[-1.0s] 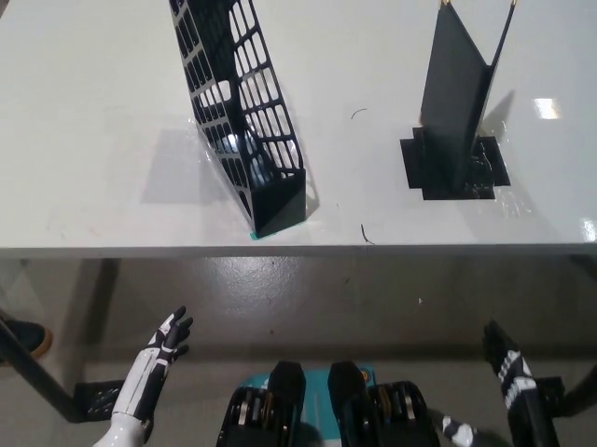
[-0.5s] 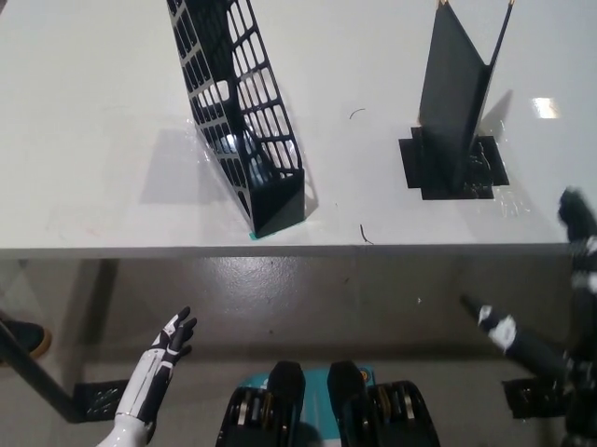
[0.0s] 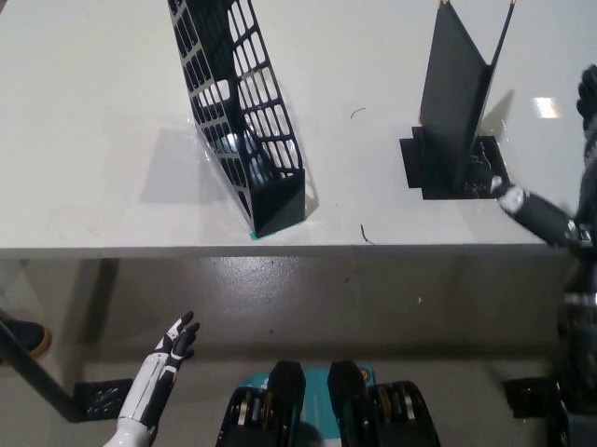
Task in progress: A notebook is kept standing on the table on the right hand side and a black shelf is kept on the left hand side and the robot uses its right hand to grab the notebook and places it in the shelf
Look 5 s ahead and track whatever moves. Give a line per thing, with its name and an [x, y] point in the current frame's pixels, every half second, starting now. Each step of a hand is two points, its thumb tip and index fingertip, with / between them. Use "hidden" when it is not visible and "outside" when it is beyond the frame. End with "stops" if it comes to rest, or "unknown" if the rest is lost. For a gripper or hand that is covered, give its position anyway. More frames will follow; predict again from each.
black notebook: [460, 91] [460, 91] [460, 91] [466, 90] [464, 61] [468, 22] [434, 0] hidden [255, 11] [250, 41] [237, 82]
left robot hand: [192, 353]/[199, 324] [193, 359]/[200, 331] [193, 362]/[200, 333] [193, 362]/[199, 333] [192, 361]/[199, 333] [193, 363]/[200, 335] [194, 364]/[201, 335] [196, 365]/[202, 336] [198, 366]/[204, 338] [200, 370]/[207, 341] [201, 370]/[209, 341]
right robot hand: [493, 183]/[593, 66] [448, 113]/[536, 30] [421, 75]/[504, 20] [483, 54]/[518, 45] [485, 20]/[521, 15] [494, 0]/[536, 0] outside outside outside outside [165, 27]/[238, 0]

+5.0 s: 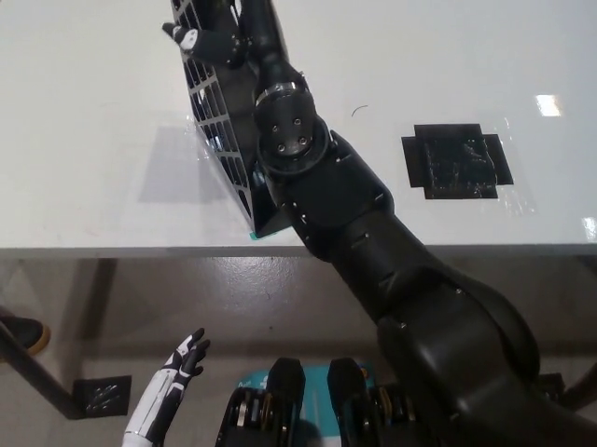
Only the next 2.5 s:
left robot hand: [201, 370]/[209, 341] [202, 371]/[210, 342] [202, 374]/[210, 345] [202, 373]/[210, 345] [203, 363]/[211, 335] [204, 350]/[212, 322]
right robot hand: [165, 27]/[238, 0] outside outside [409, 156]/[512, 75] [438, 332]/[526, 231] [431, 371]/[502, 294]

